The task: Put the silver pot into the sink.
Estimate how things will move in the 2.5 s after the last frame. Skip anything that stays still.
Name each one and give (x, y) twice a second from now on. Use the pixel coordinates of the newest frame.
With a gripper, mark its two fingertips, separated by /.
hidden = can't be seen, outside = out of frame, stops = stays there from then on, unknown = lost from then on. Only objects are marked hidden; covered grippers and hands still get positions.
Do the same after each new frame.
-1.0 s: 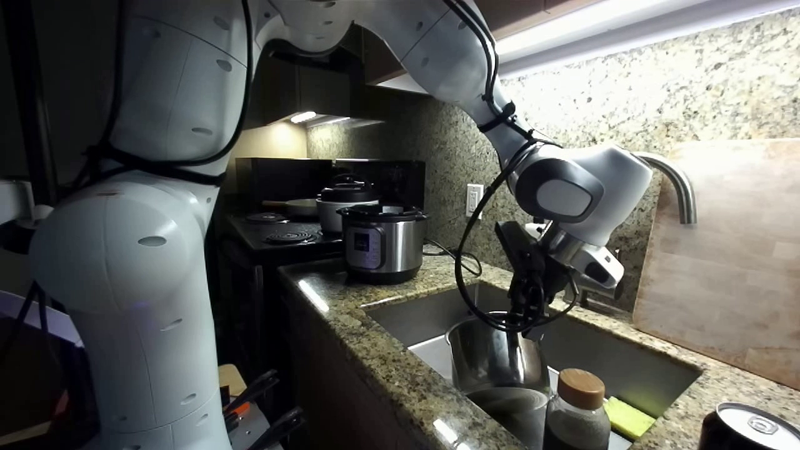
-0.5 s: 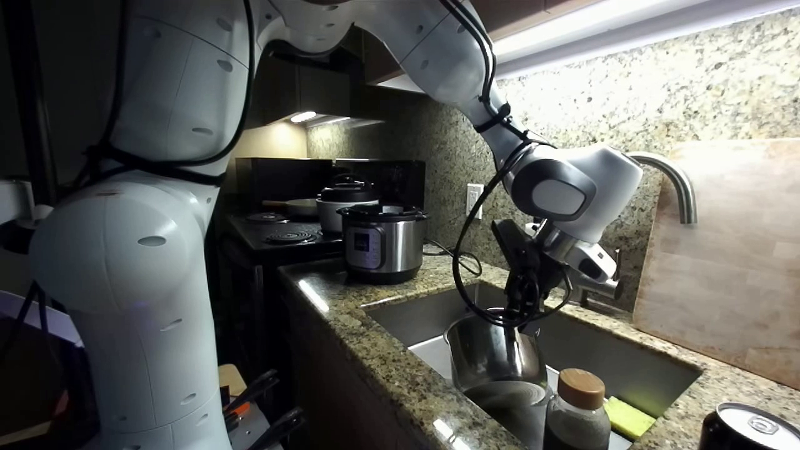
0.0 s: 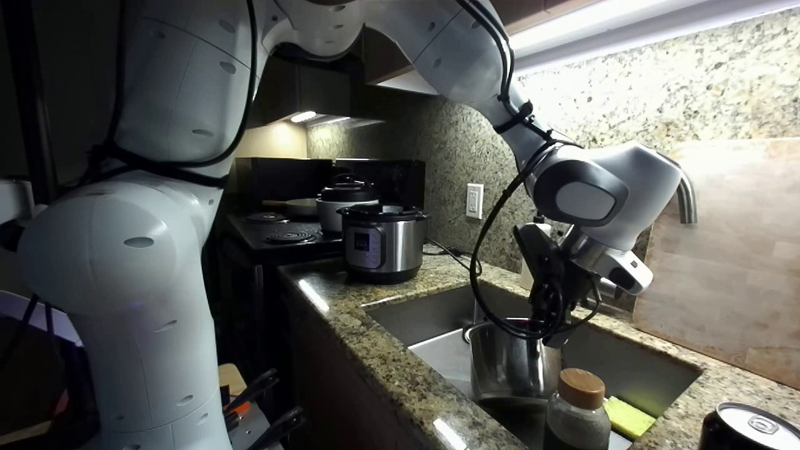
silver pot: (514, 361) (516, 372) (526, 377) stops
gripper: (528, 334)/(528, 334) (546, 347)/(543, 337) (552, 355)/(542, 326) (555, 356)/(541, 318) stops

